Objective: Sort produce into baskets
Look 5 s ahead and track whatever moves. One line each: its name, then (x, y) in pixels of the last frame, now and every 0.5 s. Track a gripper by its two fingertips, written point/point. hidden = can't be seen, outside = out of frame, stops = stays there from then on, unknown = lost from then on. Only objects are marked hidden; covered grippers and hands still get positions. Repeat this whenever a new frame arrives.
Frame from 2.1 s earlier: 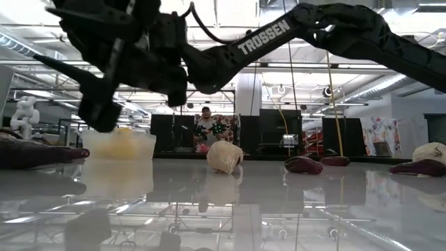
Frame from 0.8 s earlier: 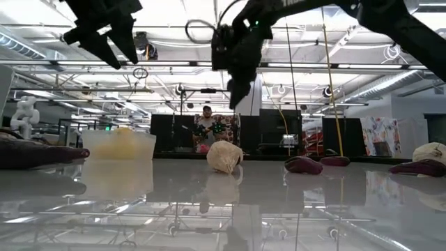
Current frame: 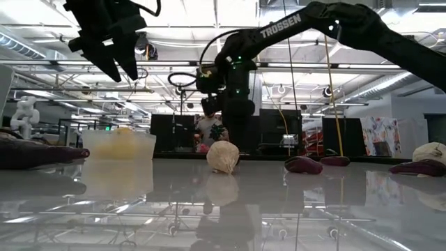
garlic bulb with long stem: hidden (219, 155) (215, 153) (141, 131) (53, 66) hidden hidden hidden hidden hidden hidden
white plastic basket: (4, 94) (4, 94) (4, 94) (4, 94) (4, 94) (5, 94) (5, 94) (23, 109) (36, 119) stops
robot's left gripper: (120, 82)/(136, 80) (119, 82)/(134, 80) (117, 83)/(130, 82) (92, 82)/(97, 89) (95, 80)/(99, 88) (101, 74)/(109, 83) (100, 76)/(110, 85) (95, 79)/(105, 87) (98, 78)/(108, 86) (133, 79)/(144, 80) (187, 106)/(198, 105)
robot's right gripper: (235, 151)/(233, 152) (220, 160)/(222, 160) (216, 157)/(218, 158) (149, 139)/(153, 145) (51, 77)/(61, 88) outside/(1, 49) outside outside (137, 23)/(131, 60) (299, 97)/(287, 117) (374, 120)/(366, 130)

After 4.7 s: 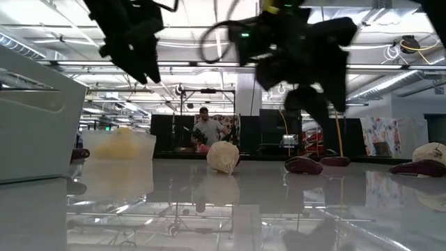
white garlic bulb: (431, 157) (431, 157) (428, 157) (417, 157) (392, 159) (392, 159) (392, 159) (393, 159) (395, 159) (394, 159) (344, 132)
robot's left gripper: (146, 84)/(159, 82) (204, 119)/(216, 114) (209, 119)/(223, 111) (208, 120)/(221, 113) (208, 121)/(221, 114) (206, 122)/(219, 116) (205, 123)/(219, 116) (205, 123)/(219, 116) (205, 123)/(218, 116) (205, 123)/(219, 116) (183, 124)/(199, 113)
robot's right gripper: (343, 113)/(329, 129) (398, 124)/(393, 132) (423, 144)/(415, 151) outside outside (398, 126)/(400, 129) (352, 113)/(360, 115) (367, 139)/(393, 140) (377, 161)/(409, 164) (381, 164)/(405, 167) (348, 151)/(358, 157)

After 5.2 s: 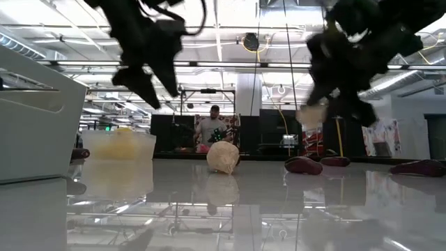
white garlic bulb: (311, 115) (226, 15) hidden (13, 87) hidden hidden hidden hidden hidden hidden hidden
robot's left gripper: (158, 109)/(175, 97) (113, 75)/(118, 64) (85, 67)/(79, 53) (83, 68)/(80, 53) (86, 67)/(86, 53) (97, 67)/(101, 56) (97, 68)/(102, 57) (93, 79)/(97, 70) (138, 53)/(144, 31) (140, 60)/(147, 37) (139, 60)/(146, 37)
robot's right gripper: (303, 114)/(311, 126) (220, 12)/(227, 32) outside outside/(55, 40) (123, 20)/(155, 57) (227, 76)/(240, 81) (249, 19)/(262, 26) outside/(271, 1) (241, 17)/(264, 35) (222, 85)/(249, 102) (205, 121)/(236, 136)

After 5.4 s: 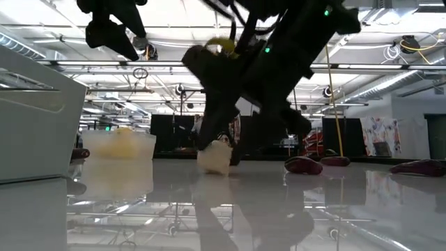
white garlic bulb: (215, 158) (229, 158) (182, 82) hidden hidden hidden hidden hidden hidden hidden hidden
purple sweet potato: (303, 165) (303, 165) (303, 165) (303, 165) (303, 165) (303, 165) (303, 165) (303, 165) (313, 166) (330, 166) (339, 165)
robot's left gripper: (137, 60)/(144, 37) (136, 72)/(143, 52) (135, 72)/(138, 53) (124, 78)/(117, 66) (107, 81)/(94, 72) (98, 82)/(83, 73) (113, 75)/(102, 61) (105, 71)/(96, 50) (112, 68)/(114, 45) (120, 66)/(126, 43) (124, 80)/(126, 64)
robot's right gripper: (200, 151)/(231, 161) (210, 175)/(236, 180) (158, 85)/(177, 105) outside outside outside/(100, 42) (251, 77)/(274, 79) (290, 138)/(309, 134) (284, 177)/(304, 176) (303, 173)/(316, 170) (319, 151)/(339, 146)

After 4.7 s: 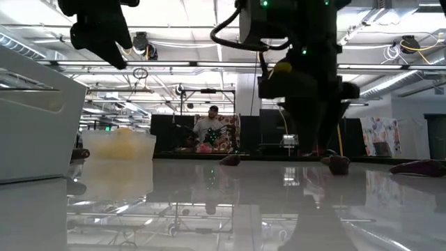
purple sweet potato: (339, 165) (339, 165) (339, 166) (334, 165) (318, 136) (374, 61) (436, 23) hidden hidden hidden hidden
robot's left gripper: (124, 69)/(130, 49) (121, 90)/(120, 76) (113, 93)/(109, 79) (113, 93)/(110, 78) (114, 93)/(112, 77) (130, 83)/(131, 60) (135, 80)/(138, 55) (159, 68)/(168, 38) stops
robot's right gripper: (310, 154)/(324, 150) (319, 151)/(342, 145) (326, 181)/(355, 177) (328, 184)/(348, 180) (314, 149)/(322, 149) (386, 50)/(386, 53) outside outside outside outside outside

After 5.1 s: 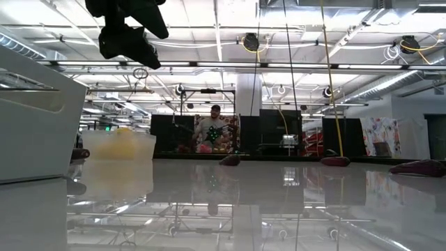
robot's left gripper: (158, 68)/(165, 38) (159, 68)/(165, 40) (158, 70)/(162, 42) (147, 79)/(149, 56) (151, 79)/(154, 58) (151, 79)/(154, 58) (151, 79)/(155, 57) (154, 76)/(160, 52) (156, 74)/(163, 49) (154, 75)/(162, 48) (147, 78)/(153, 52)
robot's right gripper: outside outside (410, 114)/(415, 116) outside outside outside outside outside outside/(445, 111) (397, 116)/(397, 116) (403, 75)/(403, 75)

